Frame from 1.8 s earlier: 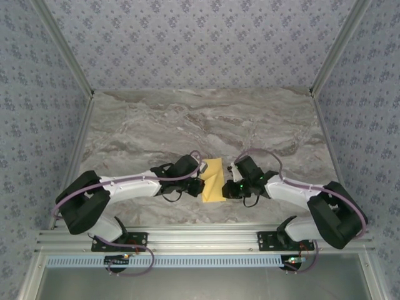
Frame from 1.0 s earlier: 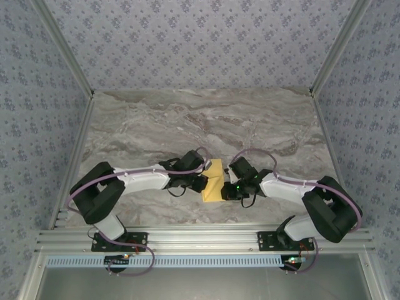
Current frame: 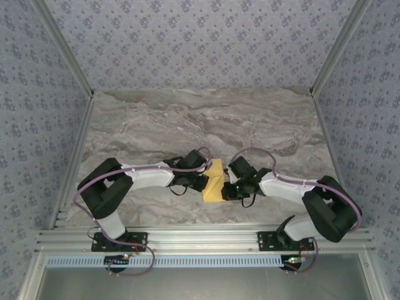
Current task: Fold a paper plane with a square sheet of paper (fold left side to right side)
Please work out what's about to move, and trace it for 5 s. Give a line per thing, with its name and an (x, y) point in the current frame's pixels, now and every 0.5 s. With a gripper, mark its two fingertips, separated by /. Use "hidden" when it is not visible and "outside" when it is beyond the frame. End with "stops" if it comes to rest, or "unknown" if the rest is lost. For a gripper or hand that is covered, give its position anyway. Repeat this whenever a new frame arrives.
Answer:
robot's left gripper: (204, 184)/(204, 184) (204, 185)/(204, 185) (204, 185)/(204, 185) (204, 184)/(204, 184) (205, 184)/(205, 184) (205, 184)/(205, 184) (200, 179)/(203, 180) (212, 194)/(215, 195) (211, 195)/(214, 196) (208, 198)/(210, 199) (202, 200)/(203, 200)
robot's right gripper: (223, 197)/(225, 197) (223, 197)/(225, 197) (220, 185)/(221, 185) (211, 179)/(211, 179) (211, 182)/(211, 183) stops

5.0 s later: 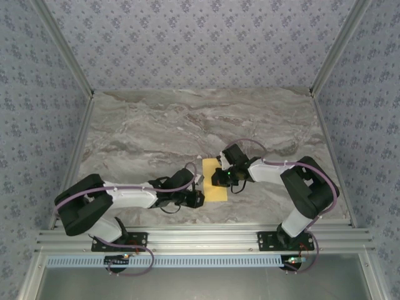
robot's left gripper: (202, 200)/(203, 201) (207, 195)/(209, 195) (207, 197)/(208, 197) (207, 197)/(208, 197) (207, 197)/(207, 197) (208, 196)/(208, 196) (208, 195)/(208, 195) (208, 195)/(208, 195) (206, 197)/(206, 197) (218, 188)/(218, 188) (212, 193)/(212, 193)
robot's right gripper: (212, 184)/(213, 184) (212, 184)/(213, 184) (212, 182)/(213, 182) (211, 192)/(212, 192) (213, 191)/(213, 191) (216, 186)/(217, 186) (221, 182)/(222, 182) (225, 178)/(226, 178) stops

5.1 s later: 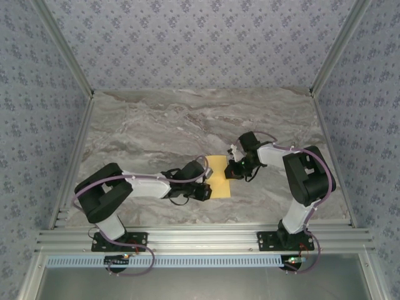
yellow paper sheet: (217, 177) (218, 177) (218, 176) (218, 176) (217, 175) (217, 174) (219, 159) (217, 149) (211, 146) (202, 149) (191, 157)
robot's left gripper: (209, 195)/(209, 195) (197, 190)/(200, 190) (204, 178)/(211, 179) (211, 178)/(212, 178) (208, 178)/(208, 178) (207, 178)/(208, 178) (187, 165)/(199, 165) (190, 155)/(196, 155) (203, 156)/(205, 156) (202, 160)/(202, 160) (189, 169)/(189, 169)
robot's right gripper: (225, 178)/(226, 178) (225, 172)/(228, 173) (230, 166)/(236, 168) (229, 178)/(237, 180) (221, 176)/(229, 179) (215, 173)/(219, 175) (223, 162)/(224, 162) (221, 149)/(221, 149) (213, 150)/(214, 150) (224, 149)/(230, 149) (256, 151)/(278, 155)

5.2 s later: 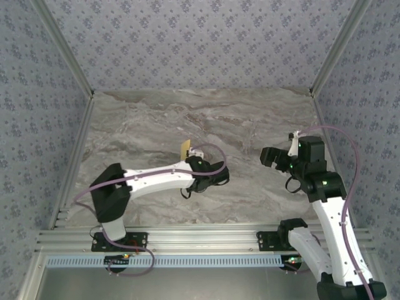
yellow paper sheet: (186, 160) (193, 168) (201, 176) (203, 175) (204, 174) (205, 174) (205, 174) (205, 173) (206, 174) (210, 175) (212, 174)
robot's left gripper: (183, 172)/(183, 172) (196, 178)/(198, 178) (204, 179)/(212, 181) (203, 170)/(216, 170) (183, 177)/(194, 173) (186, 178)/(197, 175) (191, 178)/(200, 175) (194, 177)/(200, 175) (196, 174)/(197, 173) (202, 177)/(202, 177) (203, 175)/(203, 175)
robot's right gripper: (264, 153)/(287, 157) (267, 158)/(290, 163) (263, 161)/(285, 166) (253, 162)/(272, 169) (217, 162)/(231, 164) (204, 155)/(214, 156) (205, 157)/(215, 157) (205, 157)/(214, 157) (204, 157)/(214, 157) (212, 160)/(225, 156) (210, 197)/(222, 184)

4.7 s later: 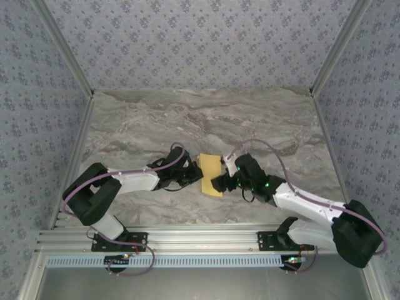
robot's left gripper: (202, 176)/(202, 176) (203, 175)/(203, 175) (203, 175)/(203, 175) (196, 177)/(199, 175) (200, 160)/(202, 160) (207, 168)/(208, 168) (209, 168)/(209, 168) (209, 168)/(209, 168) (209, 168)/(209, 168) (208, 168)/(209, 168) (200, 160)/(201, 159)
robot's right gripper: (213, 179)/(226, 170) (208, 201)/(219, 186) (202, 195)/(208, 184) (205, 190)/(206, 189) (206, 190)/(206, 190) (207, 190)/(207, 189) (211, 185)/(211, 185) (213, 183)/(213, 183) stops

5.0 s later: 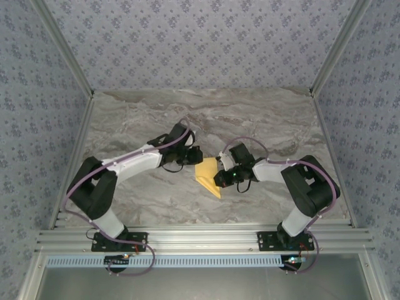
robot's left gripper: (200, 159)/(201, 159) (209, 177)/(210, 177) (207, 182)/(207, 182) (207, 182)/(207, 182) (207, 182)/(207, 182) (207, 182)/(207, 182) (207, 182)/(207, 182) (207, 182)/(207, 182) (207, 182)/(207, 182) (206, 182)/(206, 182) (214, 188)/(214, 188)
robot's right gripper: (214, 183)/(214, 183) (214, 183)/(214, 183) (214, 183)/(214, 183) (215, 177)/(219, 176) (212, 191)/(215, 190) (212, 195)/(216, 195) (214, 197)/(218, 197) (221, 203)/(224, 203) (218, 193)/(218, 193) (219, 196)/(219, 196) (219, 196)/(219, 196)

